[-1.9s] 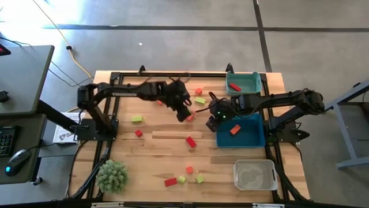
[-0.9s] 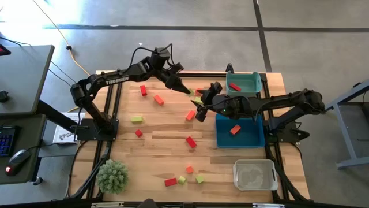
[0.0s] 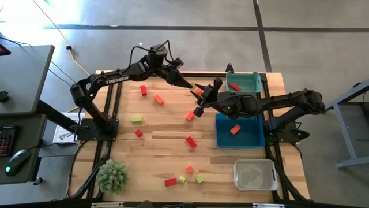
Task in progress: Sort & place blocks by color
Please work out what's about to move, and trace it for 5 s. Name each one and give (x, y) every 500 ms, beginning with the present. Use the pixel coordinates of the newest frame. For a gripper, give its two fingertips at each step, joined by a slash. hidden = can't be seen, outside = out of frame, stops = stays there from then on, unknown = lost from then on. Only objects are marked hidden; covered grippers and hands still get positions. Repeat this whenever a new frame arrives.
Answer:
green cube: (193, 87) (193, 87) (194, 87) (195, 90) (199, 101) (209, 118) (222, 137) (235, 154) (246, 164) hidden hidden
robot's left gripper: (193, 88)/(192, 88) (193, 88)/(192, 88) (194, 87)/(192, 88) (194, 85)/(193, 88) (194, 86)/(193, 89) (194, 90)/(195, 95) (190, 91)/(193, 97) (191, 97)/(194, 104) (191, 105)/(195, 111) (186, 107)/(191, 114) (185, 113)/(190, 120)
robot's right gripper: (191, 90)/(194, 86) (191, 90)/(194, 86) (192, 91)/(195, 87) (194, 93)/(197, 90) (197, 102)/(199, 99) (209, 121)/(212, 118) (224, 144)/(226, 141) (235, 158)/(237, 155) (247, 167)/(249, 164) (252, 173)/(254, 170) (251, 173)/(253, 170)

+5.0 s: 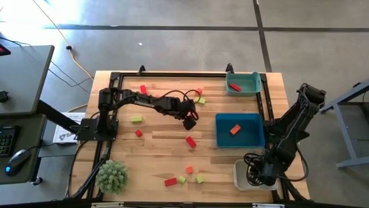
orange rectangular block: (190, 116) (190, 116) (190, 116) (191, 115) (193, 115) (194, 116) (195, 115) (196, 110) (196, 104) stops
robot's left gripper: (185, 113)/(190, 120) (184, 114)/(189, 120) (187, 110)/(191, 117) (190, 108)/(192, 115) (191, 110)/(193, 118) (191, 114)/(192, 118) (192, 116)/(192, 119) (194, 108)/(195, 111) (194, 101)/(194, 105) (194, 101)/(194, 106) (195, 105)/(195, 109)
robot's right gripper: (251, 173)/(253, 170) (251, 173)/(254, 170) (251, 173)/(253, 169) (250, 172)/(252, 169) (252, 175)/(255, 172) (251, 177)/(255, 170) (245, 176)/(250, 169) (233, 167)/(237, 163) (216, 138)/(221, 136) (210, 113)/(215, 114) (205, 100)/(209, 101)

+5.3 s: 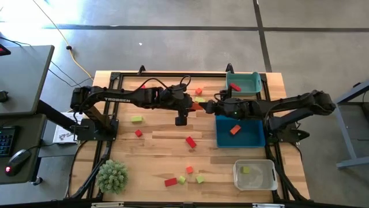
orange rectangular block: (197, 106) (197, 106) (197, 106) (201, 107) (218, 108) (230, 119) (229, 133) (227, 136) (226, 135) stops
robot's left gripper: (195, 105)/(195, 109) (195, 105)/(195, 109) (195, 103)/(195, 109) (189, 99)/(190, 109) (184, 90)/(186, 99) (181, 84)/(184, 92) (180, 82)/(183, 90) (176, 85)/(179, 93) (163, 84)/(168, 90) (152, 80)/(159, 84) (144, 81)/(152, 82)
robot's right gripper: (199, 103)/(204, 104) (197, 106)/(200, 106) (197, 106)/(199, 106) (201, 107)/(203, 107) (219, 106)/(222, 105) (231, 119)/(235, 118) (228, 132)/(231, 130) (226, 134)/(231, 132) (223, 130)/(230, 127) (220, 117)/(225, 114) (215, 105)/(219, 100)

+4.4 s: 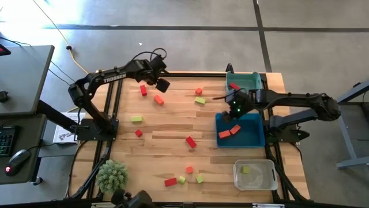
robot's left gripper: (154, 81)/(160, 85) (145, 81)/(153, 82) (141, 87)/(149, 86) (141, 91)/(147, 90) (139, 89)/(145, 88) (140, 94)/(147, 93) (141, 94)/(146, 93) (146, 96)/(149, 96) (156, 93)/(159, 94) (172, 91)/(174, 93) (185, 97)/(185, 100)
robot's right gripper: (221, 120)/(227, 117) (215, 107)/(219, 102) (216, 100)/(219, 94) (217, 98)/(220, 92) (216, 98)/(220, 92) (216, 99)/(220, 93) (216, 99)/(220, 94) (215, 98)/(218, 93) (208, 88)/(211, 86) (203, 83)/(205, 79) (201, 92)/(202, 85)

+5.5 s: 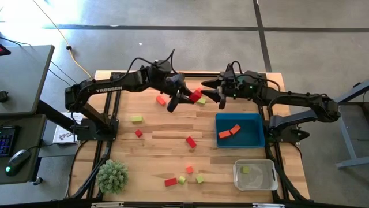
red rectangular block: (195, 96) (197, 91) (199, 87) (199, 84) (200, 82) (201, 79) (207, 74) (220, 71) (231, 72) hidden (250, 88)
robot's left gripper: (195, 97)/(194, 101) (198, 92)/(197, 96) (200, 88)/(200, 92) (200, 88)/(200, 92) (200, 84)/(200, 89) (199, 80)/(200, 87) (193, 69)/(196, 77) (188, 65)/(193, 72) (184, 61)/(190, 68) (181, 57)/(187, 64) (181, 58)/(187, 65)
robot's right gripper: (201, 91)/(202, 84) (201, 92)/(201, 84) (201, 87)/(202, 80) (197, 87)/(197, 81) (197, 84)/(197, 81) (197, 82)/(198, 79) (203, 76)/(205, 74) (216, 70)/(219, 68) (231, 77)/(234, 75) (241, 84)/(245, 82) (241, 85)/(247, 82)

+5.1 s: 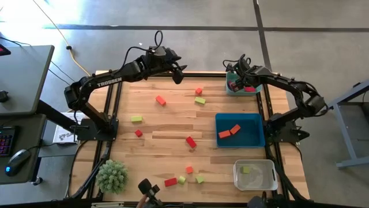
orange rectangular block: (161, 101) (161, 101) (161, 101) (161, 101) (161, 101) (161, 101) (161, 102) (162, 102) (166, 102) (172, 101) (177, 101)
robot's left gripper: (181, 58)/(186, 66) (178, 64)/(183, 71) (167, 78)/(172, 84) (163, 84)/(169, 89) (163, 88)/(167, 95) (162, 90)/(159, 98) (163, 96)/(158, 103) (163, 96)/(158, 102) (162, 98)/(159, 102) (164, 103)/(163, 106) (176, 101)/(175, 105)
robot's right gripper: (241, 84)/(247, 81) (237, 76)/(243, 73) (234, 76)/(240, 73) (231, 79)/(237, 76) (227, 80)/(233, 77) (224, 83)/(229, 79) (222, 85)/(228, 81) (222, 85)/(228, 81) (222, 85)/(228, 81) (218, 88)/(223, 84) (208, 96)/(211, 92)

